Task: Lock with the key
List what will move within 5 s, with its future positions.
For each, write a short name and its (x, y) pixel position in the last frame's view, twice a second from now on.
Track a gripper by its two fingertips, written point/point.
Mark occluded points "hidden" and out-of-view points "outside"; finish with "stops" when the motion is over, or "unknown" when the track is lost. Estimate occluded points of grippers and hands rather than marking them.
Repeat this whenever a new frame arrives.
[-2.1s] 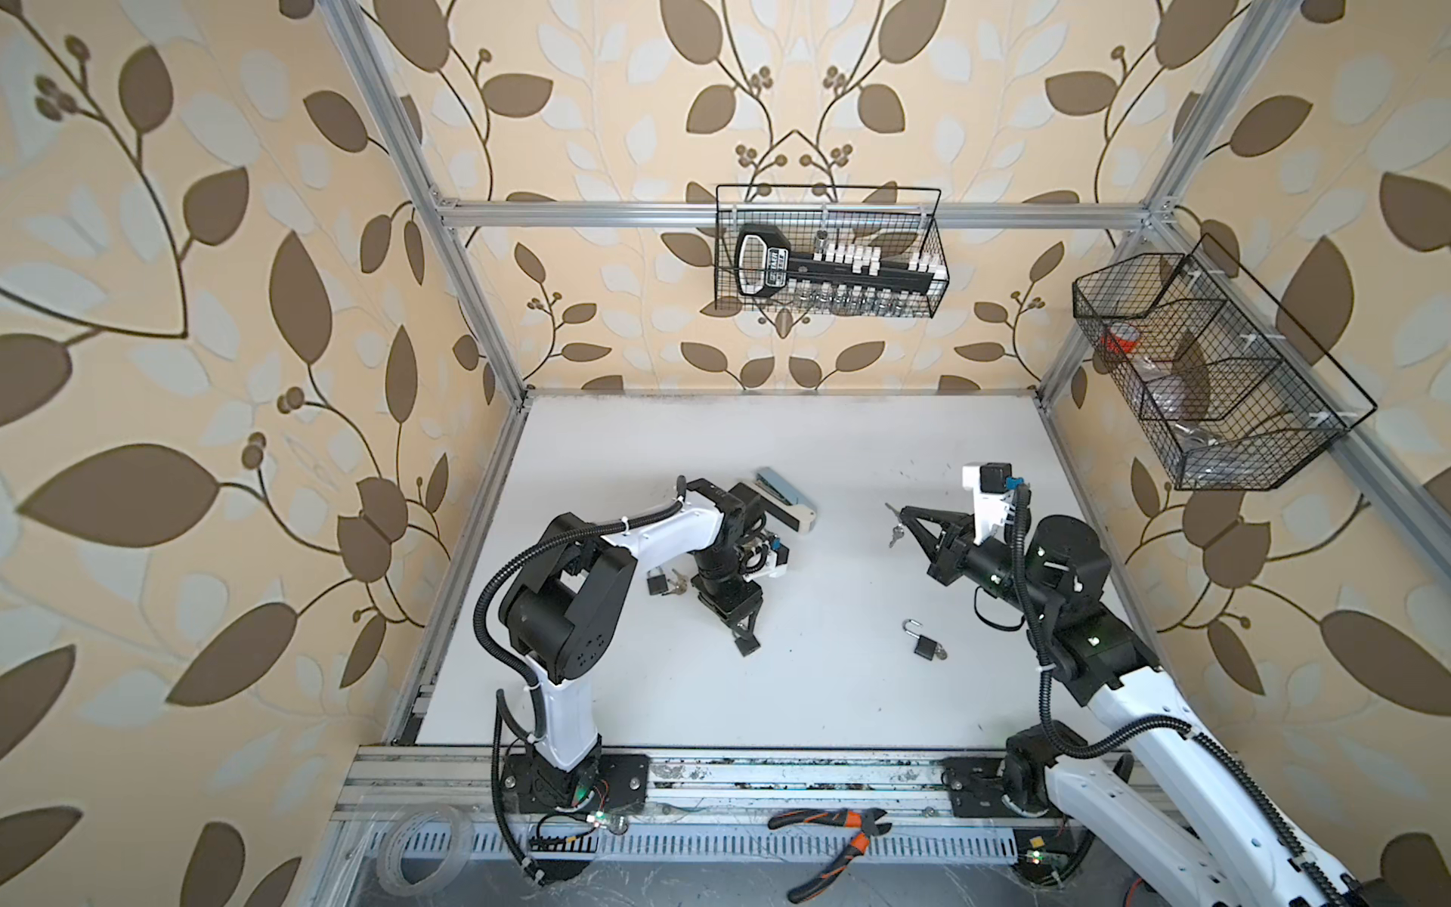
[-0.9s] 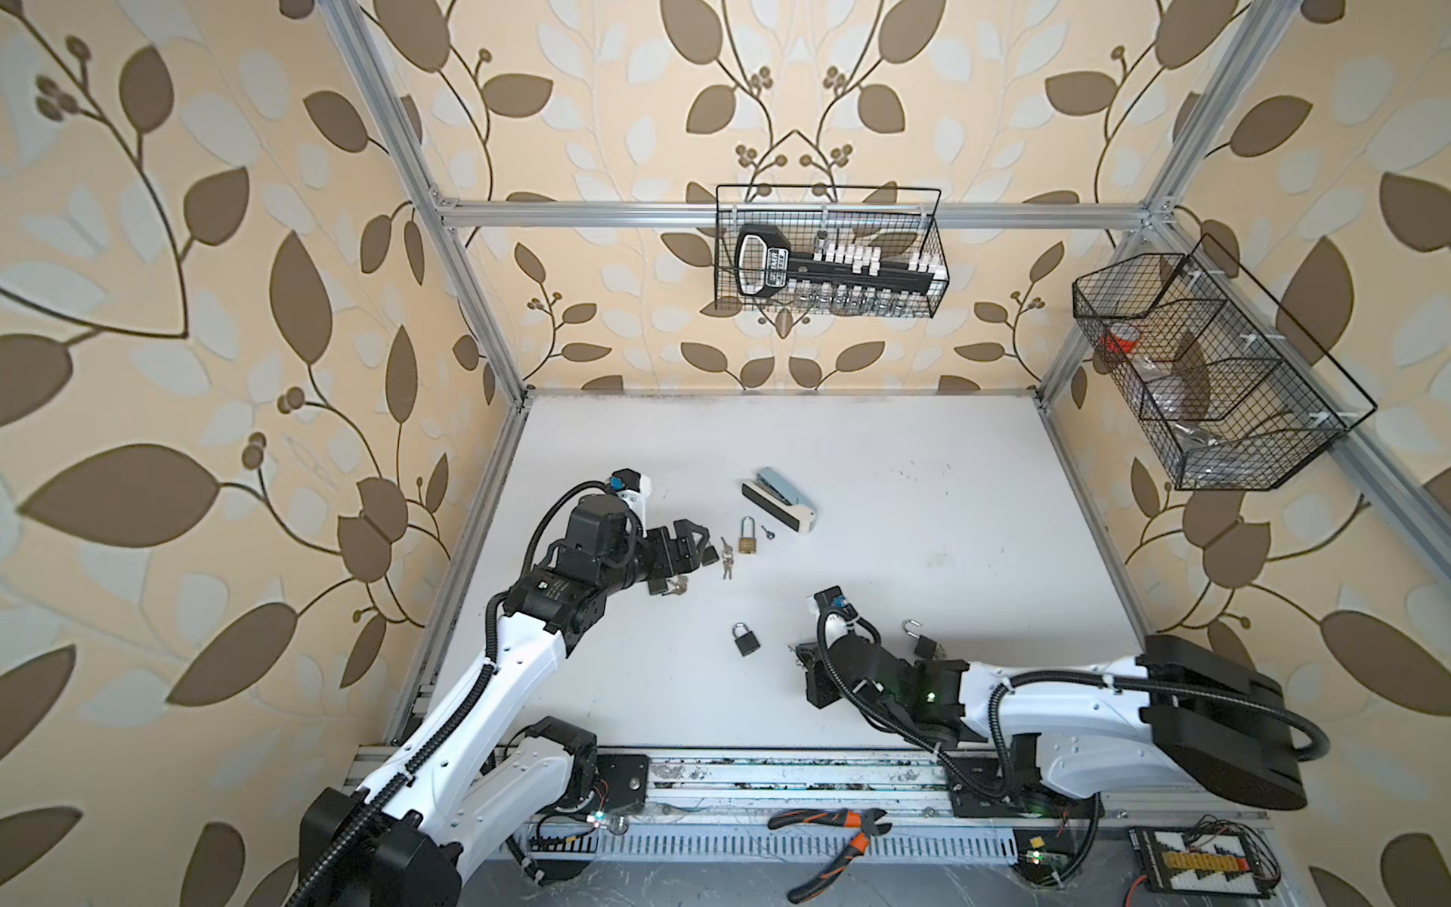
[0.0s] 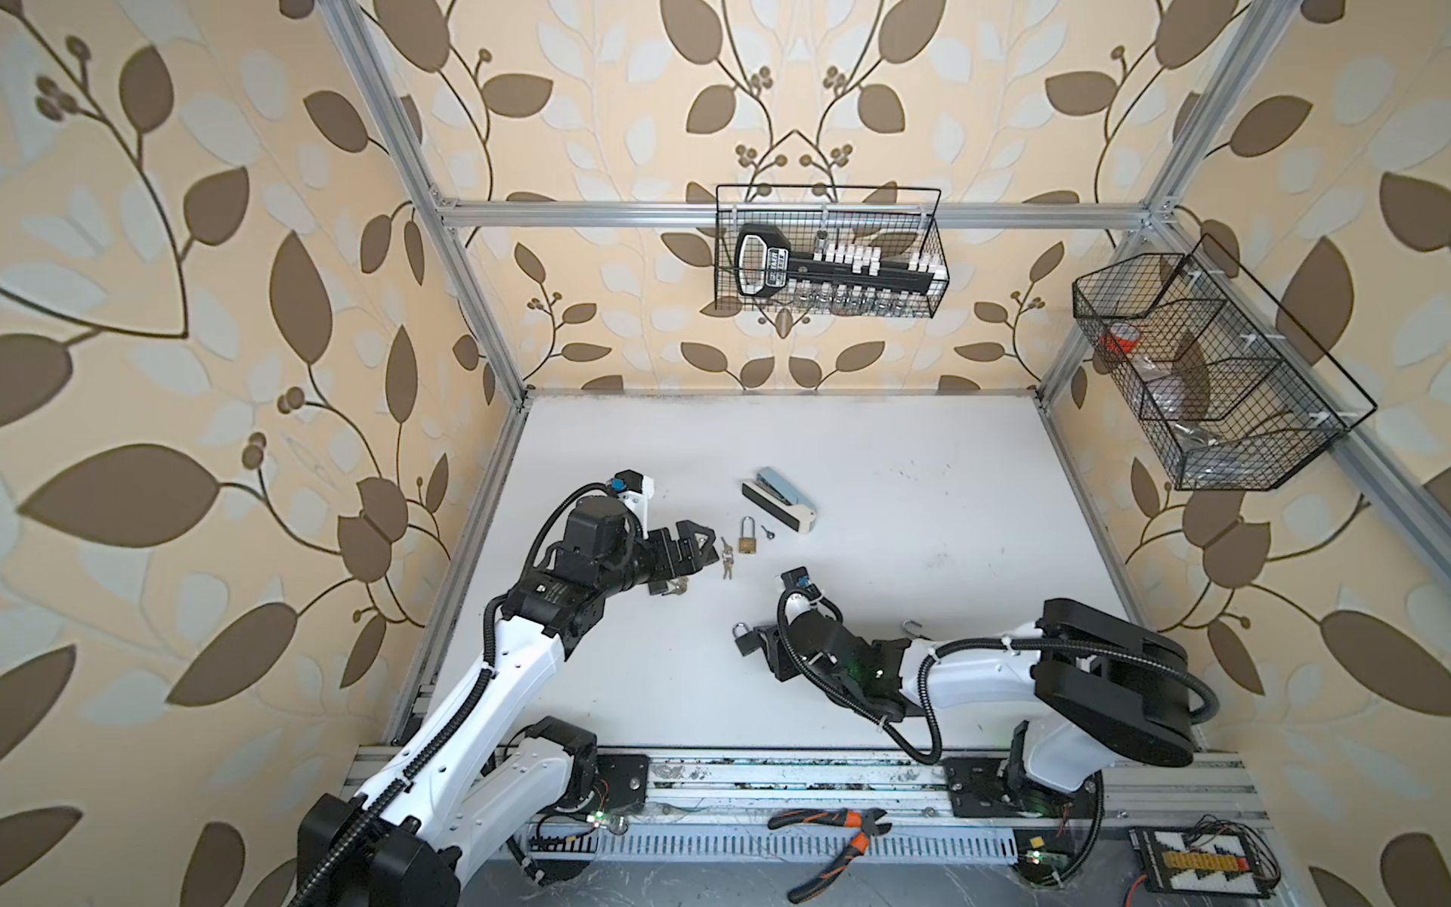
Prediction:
black padlock: (921, 642) (921, 642) (921, 642) hidden hidden hidden hidden (875, 551) (827, 523) (803, 508) (794, 535)
robot's left gripper: (664, 544)/(712, 535) (755, 579)/(805, 599) (798, 598)/(845, 634) (794, 593)/(842, 630) (777, 585)/(828, 616) (754, 571)/(807, 591) (739, 564)/(793, 579) (703, 502)/(759, 520) (654, 456)/(708, 472) (691, 449)/(729, 491) (722, 488)/(733, 560)
robot's right gripper: (758, 629)/(781, 621) (877, 587)/(909, 591) (911, 619)/(936, 630) (902, 632)/(927, 642) (899, 649)/(924, 654) (901, 652)/(923, 655) (899, 651)/(916, 653) (876, 582)/(892, 579) (815, 527)/(826, 516) (802, 523)/(809, 508) (802, 559)/(798, 543)

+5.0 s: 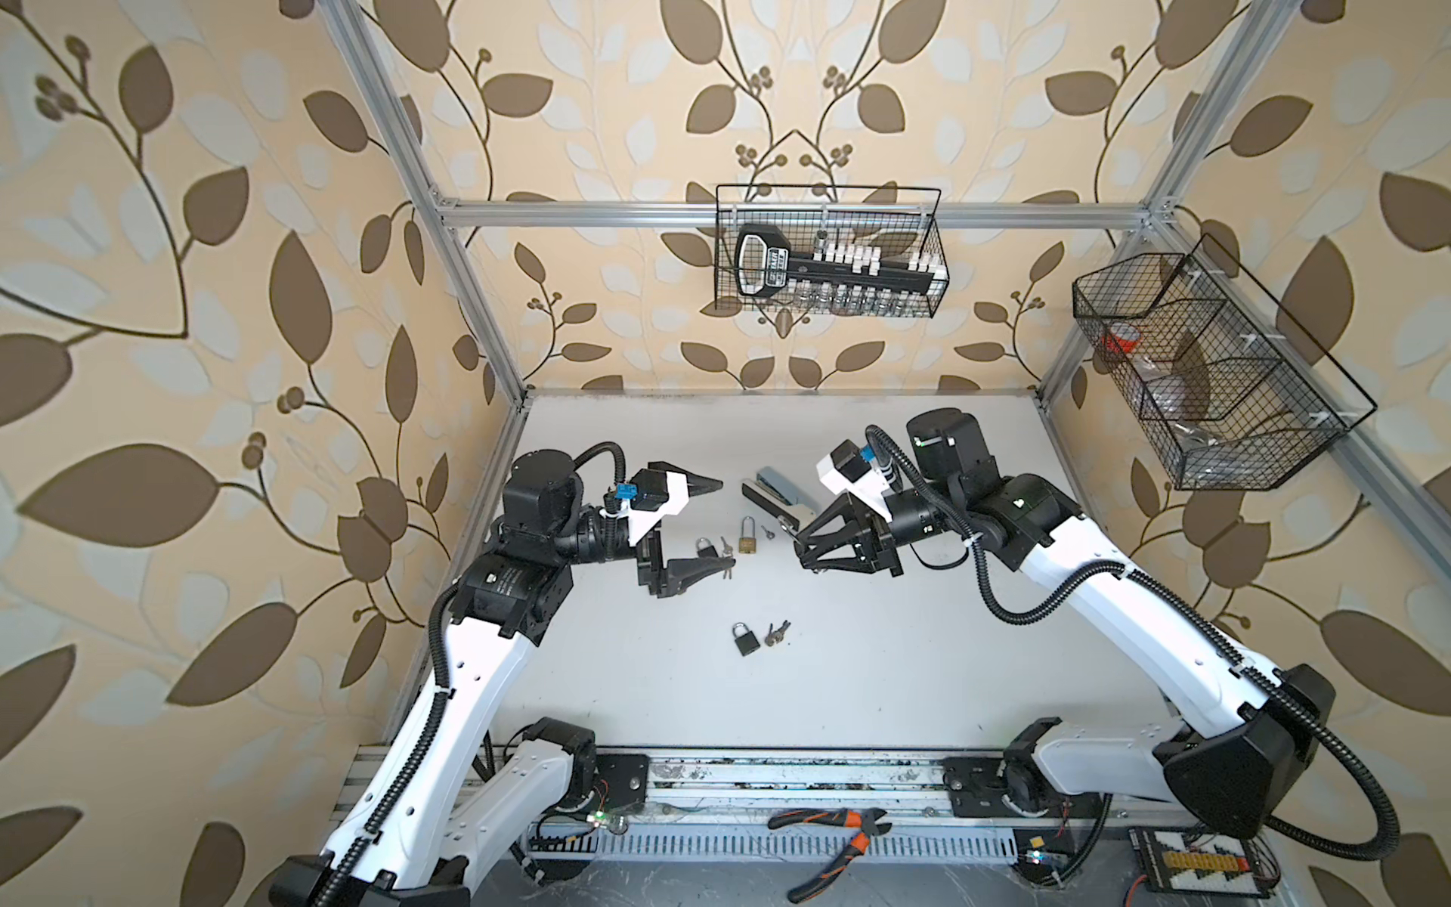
black padlock: (794, 535) (787, 565) (782, 568) (777, 571) (780, 556) (793, 516) (802, 477) (815, 480) (816, 481) (815, 482) (822, 495)
robot's left gripper: (722, 488)/(733, 560) (770, 535)/(762, 583) (778, 555)/(770, 589) (777, 561)/(771, 585) (775, 566)/(774, 570) (771, 504)/(772, 506) (781, 462)/(782, 465) (796, 470)/(797, 472) (796, 470)/(796, 472) (792, 463)/(798, 483) (774, 461)/(795, 519)
robot's right gripper: (802, 559)/(798, 544) (800, 591)/(794, 574) (795, 598)/(788, 581) (793, 595)/(786, 578) (792, 590)/(785, 573) (813, 550)/(831, 485) (831, 490)/(838, 434) (816, 496)/(816, 451) (818, 491)/(817, 467) (817, 489)/(817, 484) (839, 499)/(838, 493)

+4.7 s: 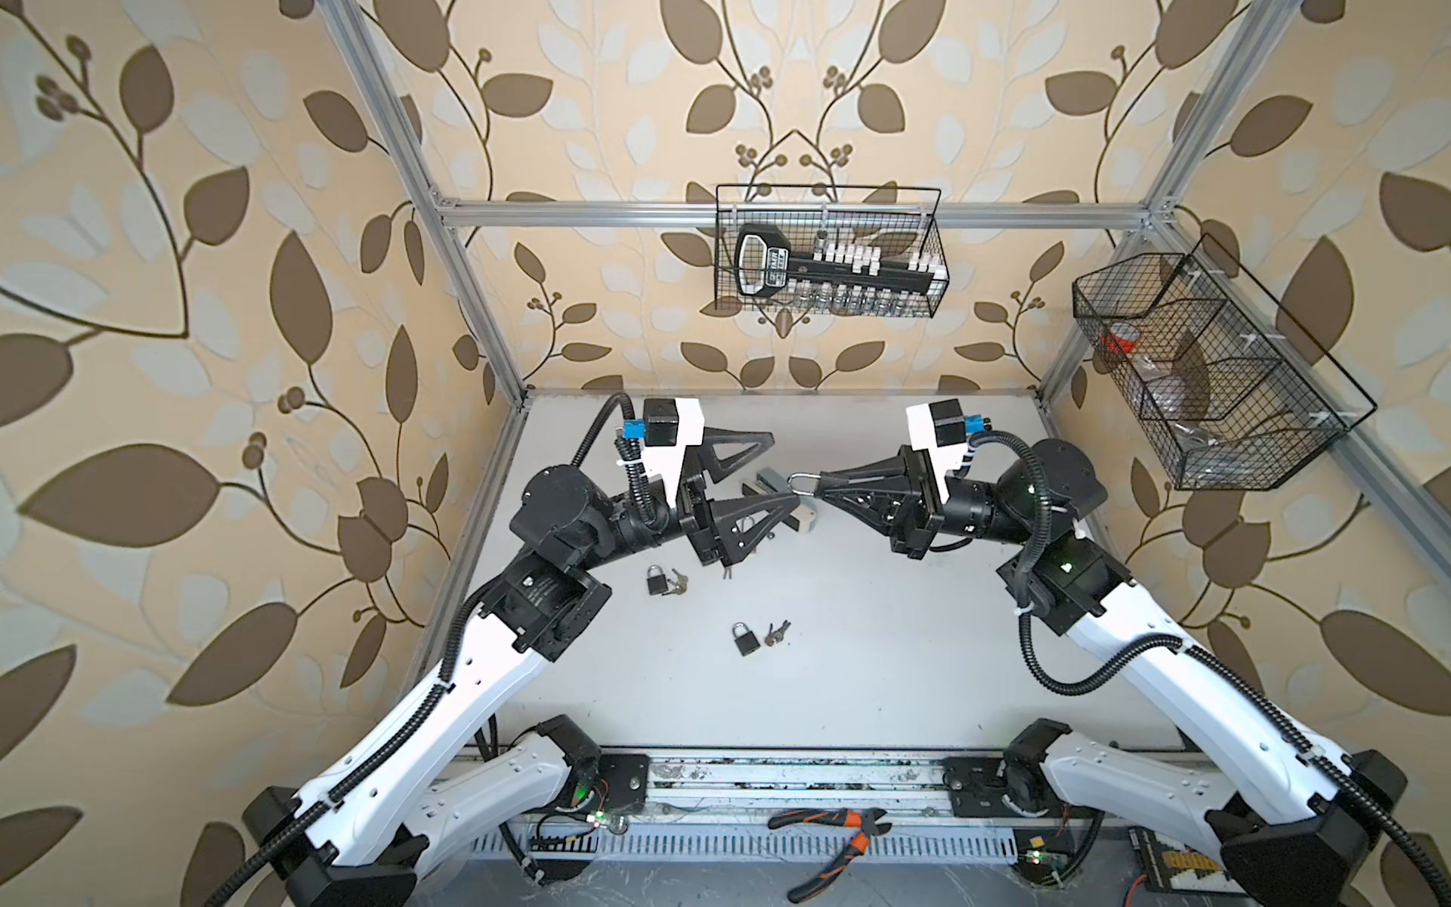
black padlock: (814, 483) (828, 503) (823, 509) (819, 514) (817, 511) (815, 505) (809, 504) (800, 505) stops
robot's left gripper: (774, 440)/(797, 497) (785, 478)/(802, 527) (791, 488)/(803, 530) (795, 493)/(803, 523) (800, 511)/(801, 514) (814, 513)/(815, 515) (780, 480)/(781, 482) (774, 502)/(774, 504) stops
robot's right gripper: (825, 488)/(825, 483) (840, 507)/(839, 501) (832, 514)/(831, 508) (831, 517)/(830, 511) (831, 516)/(830, 511) (821, 511)/(820, 505) (842, 531)/(842, 473) (853, 505)/(852, 476) (841, 512)/(837, 494) stops

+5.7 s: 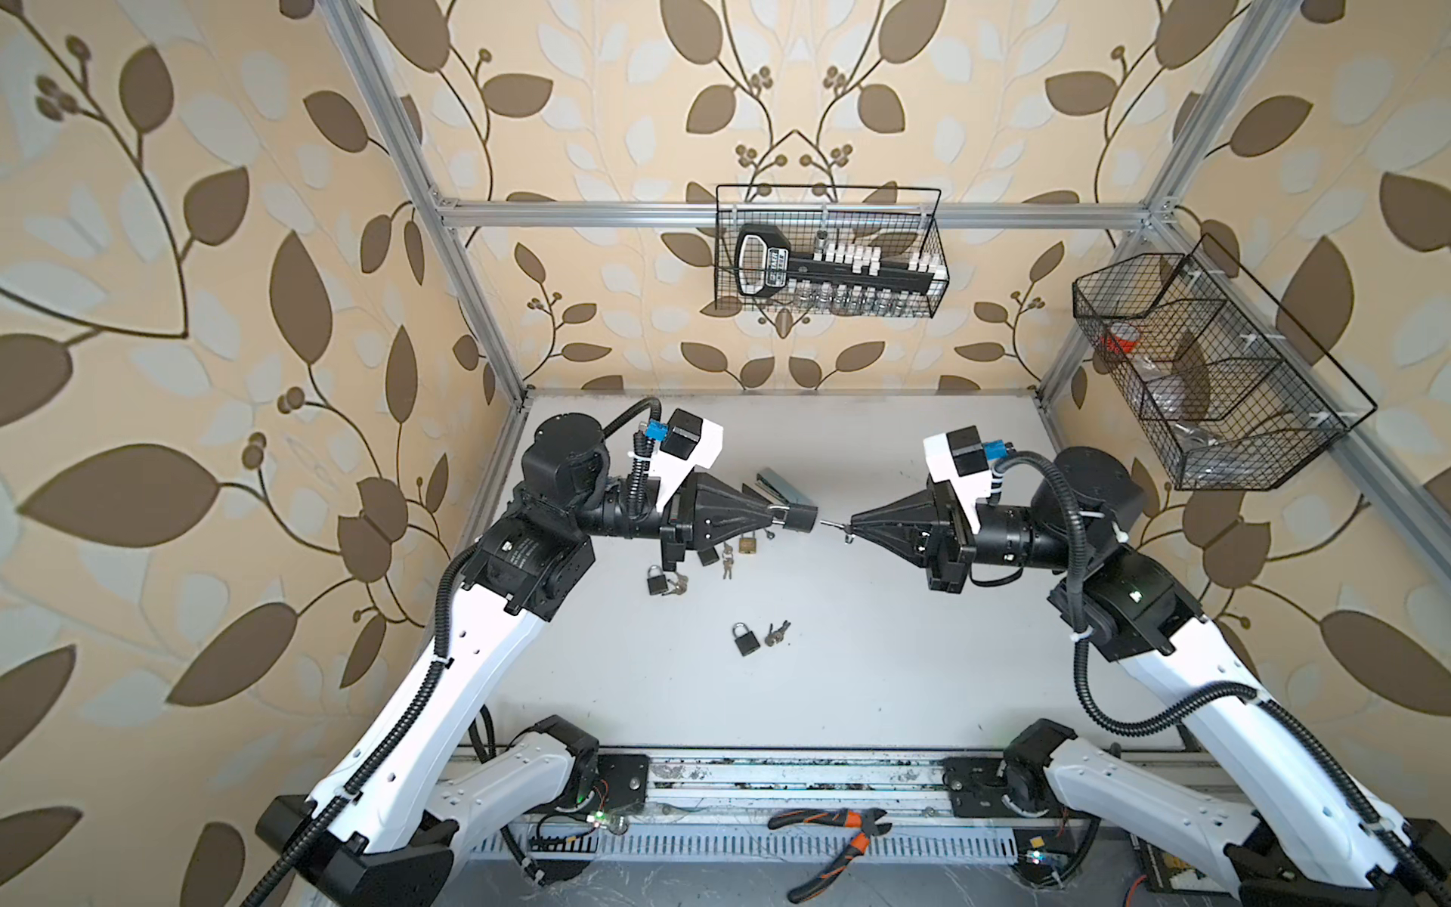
black padlock: (794, 517) (798, 519) (823, 544) (823, 588) (819, 601) stops
small keys on ring: (843, 531) (882, 515) (922, 527) (929, 544) (931, 553) (922, 560) (918, 562) (913, 564) (865, 588) (849, 598) (839, 601)
robot's left gripper: (770, 513)/(770, 515) (767, 501)/(768, 503) (822, 550)/(823, 552) (817, 591)/(818, 592) (815, 594)/(816, 595) (807, 592)/(808, 593) (809, 595)/(812, 597) (800, 586)/(816, 593) (767, 532)/(805, 550) (698, 553)/(743, 553) (695, 554)/(740, 553)
robot's right gripper: (852, 524)/(852, 522) (882, 509)/(883, 508) (941, 516)/(942, 516) (940, 543)/(941, 544) (937, 551)/(938, 551) (927, 557)/(927, 557) (923, 560)/(924, 560) (921, 561)/(922, 561) (870, 586)/(871, 586) (849, 601)/(849, 601) (845, 599)/(846, 599)

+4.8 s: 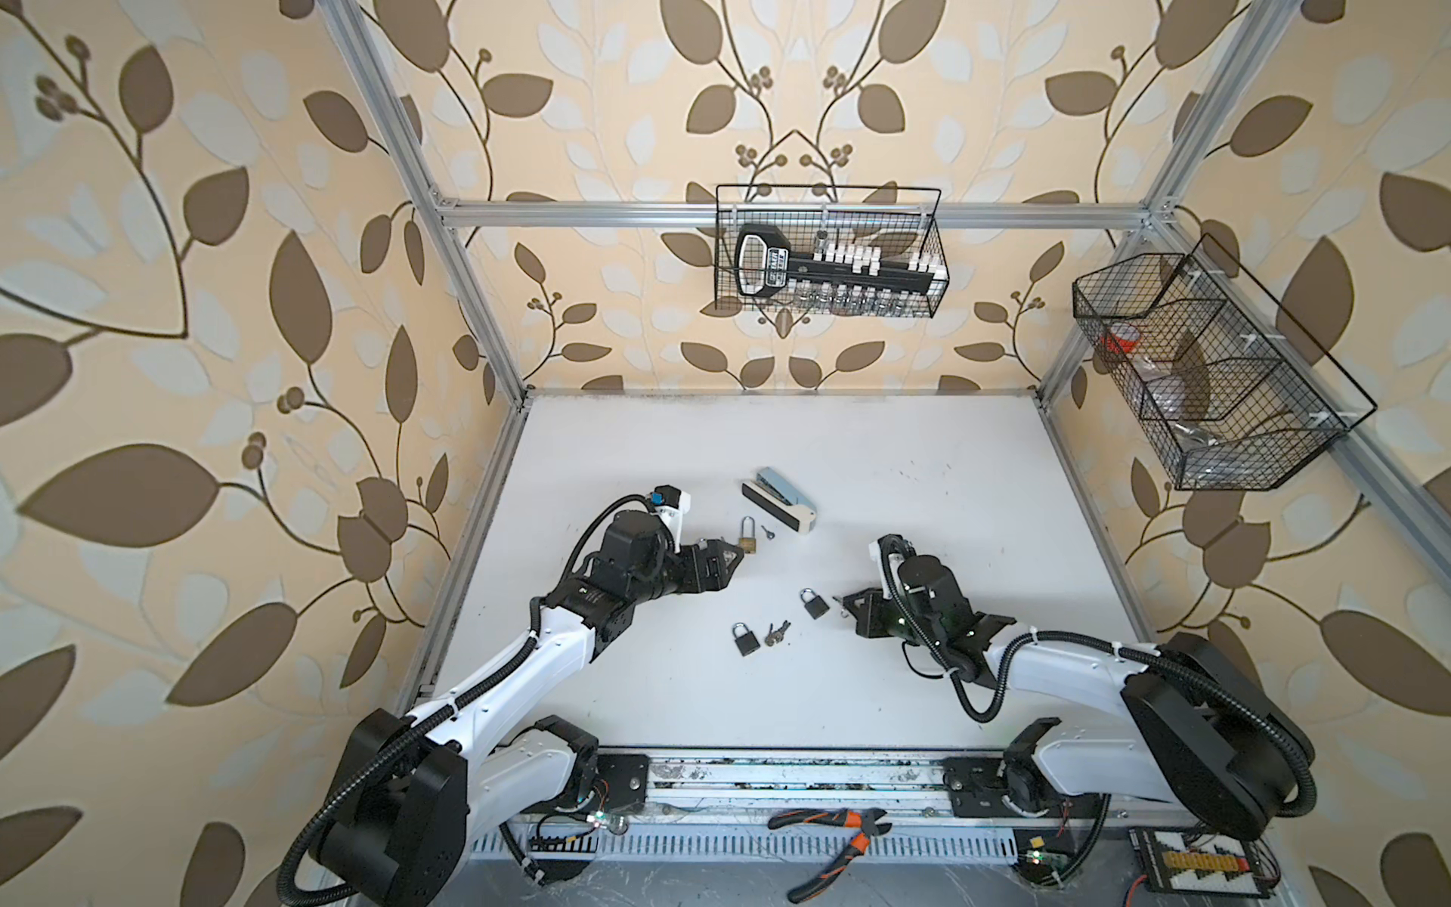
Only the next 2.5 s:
robot's left gripper: (695, 554)/(740, 552) (694, 553)/(740, 552) (674, 553)/(723, 551) (605, 539)/(665, 537) (570, 549)/(629, 543) (571, 548)/(627, 541)
robot's right gripper: (846, 601)/(847, 601) (841, 594)/(842, 594) (834, 589)/(852, 588) (900, 516)/(948, 525) (953, 512)/(1012, 526) (955, 516)/(1014, 524)

